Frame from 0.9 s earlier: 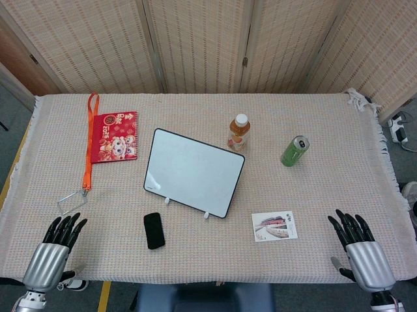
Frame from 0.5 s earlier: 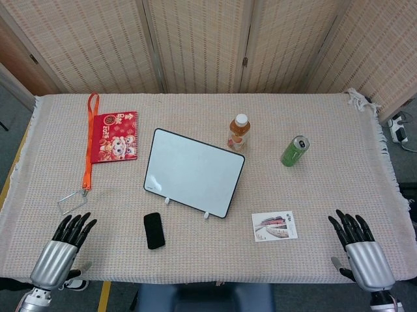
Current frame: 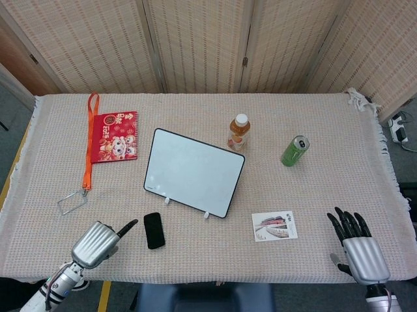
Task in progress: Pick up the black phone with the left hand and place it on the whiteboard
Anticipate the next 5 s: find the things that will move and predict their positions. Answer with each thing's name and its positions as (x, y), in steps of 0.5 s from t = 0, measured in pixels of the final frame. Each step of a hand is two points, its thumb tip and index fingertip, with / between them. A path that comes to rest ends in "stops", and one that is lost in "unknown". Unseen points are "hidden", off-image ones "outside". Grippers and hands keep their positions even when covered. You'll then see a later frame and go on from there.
black phone: (154, 231) (154, 231) (154, 231) (154, 231) (154, 230) (153, 231) (154, 226) (154, 200) (162, 184) (169, 179) (174, 178)
left hand: (113, 251)/(137, 220) (134, 239)/(154, 221) (143, 239)/(165, 228) (147, 237)/(168, 229) (147, 236)/(166, 228) (147, 237)/(166, 230) (146, 232)/(165, 225) (146, 215)/(156, 195) (156, 199)/(162, 177) (165, 192)/(170, 172) (169, 190)/(175, 170)

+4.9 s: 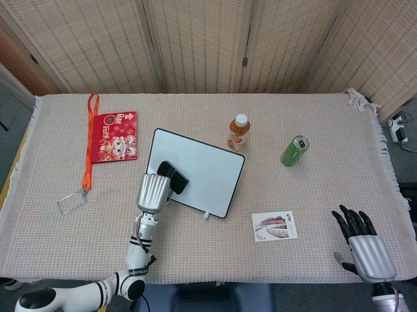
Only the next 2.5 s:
left hand: (168, 190)/(174, 170) (173, 189)/(179, 169) (176, 190)/(185, 165) (179, 193)/(190, 160) (170, 204)/(180, 164) (105, 232)/(107, 184)

